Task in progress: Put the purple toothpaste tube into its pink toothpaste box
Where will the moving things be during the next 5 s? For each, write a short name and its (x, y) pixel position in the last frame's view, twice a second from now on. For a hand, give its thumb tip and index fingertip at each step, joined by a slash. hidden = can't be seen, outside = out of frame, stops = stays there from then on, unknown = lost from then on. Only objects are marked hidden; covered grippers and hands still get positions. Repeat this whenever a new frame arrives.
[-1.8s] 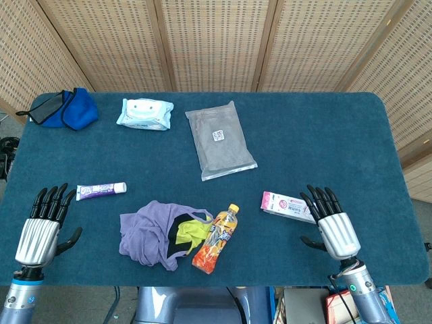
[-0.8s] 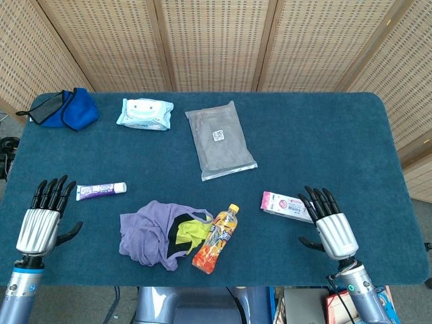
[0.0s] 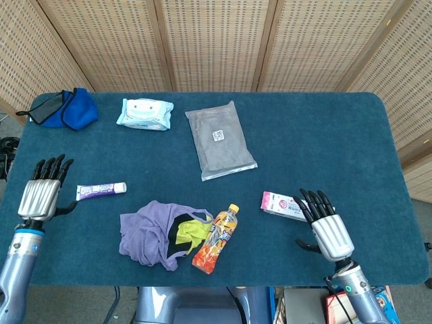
purple toothpaste tube: (101, 190) (101, 190) (101, 190) (101, 190) (102, 190) (103, 190) (106, 185) (105, 175) (104, 173) stops
left robot hand: (76, 202)/(73, 160) (87, 197)/(86, 164) (91, 198)/(92, 171) (92, 200)/(93, 178) (96, 200)/(95, 182) (101, 199)/(99, 184) (104, 192)/(100, 181) (103, 182)/(99, 171) (101, 180)/(98, 169) stops
right robot hand: (296, 240)/(294, 197) (295, 241)/(293, 197) (295, 240)/(294, 197) (296, 240)/(295, 196) (296, 240)/(295, 196) (296, 240)/(295, 196) (295, 240)/(295, 196) (294, 240)/(293, 196) (288, 227)/(286, 182) (293, 220)/(293, 177) (298, 221)/(297, 183)

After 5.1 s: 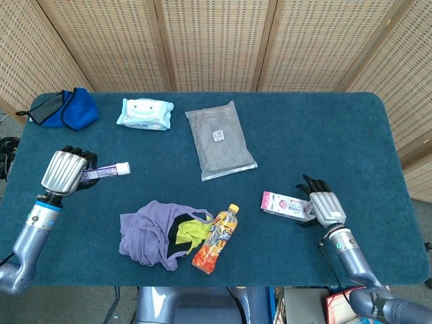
purple toothpaste tube: (101, 173) (100, 172) (99, 172) (99, 171) (107, 174) (117, 180) (127, 184) (133, 189) (137, 191) (147, 194) (153, 194)
pink and white toothpaste box: (297, 209) (297, 208) (297, 208) (294, 206) (276, 201) (257, 204) (236, 206) (227, 200) (222, 200) (219, 201) (216, 204)
left robot hand: (99, 180)/(95, 169) (97, 179)/(94, 168) (96, 179)/(92, 168) (96, 178)/(92, 168) (104, 181)/(100, 170) (114, 186)/(112, 174) (122, 190)/(123, 178) (128, 194)/(129, 182) (133, 196)/(134, 184) (142, 200)/(144, 187) (149, 200)/(150, 187)
right robot hand: (298, 223)/(296, 186) (296, 220)/(296, 189) (295, 219)/(297, 194) (292, 217)/(296, 194) (275, 213)/(279, 190) (256, 216)/(259, 192) (236, 218)/(238, 192) (228, 213)/(229, 187) (225, 213)/(226, 187) (221, 214)/(223, 188) (219, 216)/(220, 191)

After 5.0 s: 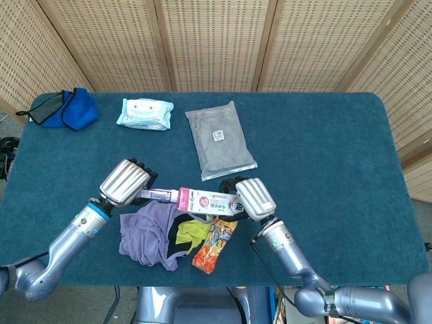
purple toothpaste tube: (153, 194) (161, 198) (166, 200) (173, 202) hidden hidden hidden hidden hidden (200, 173) (227, 157)
pink and white toothpaste box: (216, 204) (214, 205) (212, 206) (210, 207) (207, 209) (205, 210) (206, 209) (207, 207) (215, 200) (238, 186) (255, 178)
left robot hand: (149, 200)/(150, 187) (155, 203)/(157, 190) (159, 205)/(161, 192) (164, 207)/(167, 194) (167, 211)/(177, 190) (168, 212)/(181, 185) (167, 211)/(182, 184) (167, 208)/(187, 176) (170, 205)/(190, 171) (162, 196)/(178, 163) (159, 194)/(174, 162)
right robot hand: (219, 216)/(220, 191) (217, 217)/(218, 192) (215, 218)/(216, 193) (212, 219)/(214, 194) (210, 222)/(211, 196) (208, 223)/(209, 196) (208, 221)/(210, 195) (210, 219)/(212, 194) (215, 213)/(219, 186) (236, 198)/(240, 173) (253, 190)/(261, 167)

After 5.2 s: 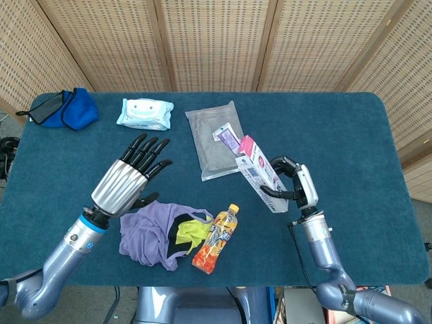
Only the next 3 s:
pink and white toothpaste box: (262, 175) (269, 177) (282, 180) (307, 200) (311, 214) (315, 218) (315, 218)
left robot hand: (158, 194)/(172, 162) (157, 194)/(171, 161) (148, 195)/(162, 163) (132, 200)/(143, 169) (111, 209)/(119, 179) (102, 211)/(107, 181) (86, 226)/(87, 188)
right robot hand: (261, 187)/(269, 165) (268, 186)/(276, 163) (277, 191)/(286, 170) (304, 213)/(313, 191) (315, 227)/(319, 205) (315, 227)/(323, 189) (321, 228)/(327, 186)

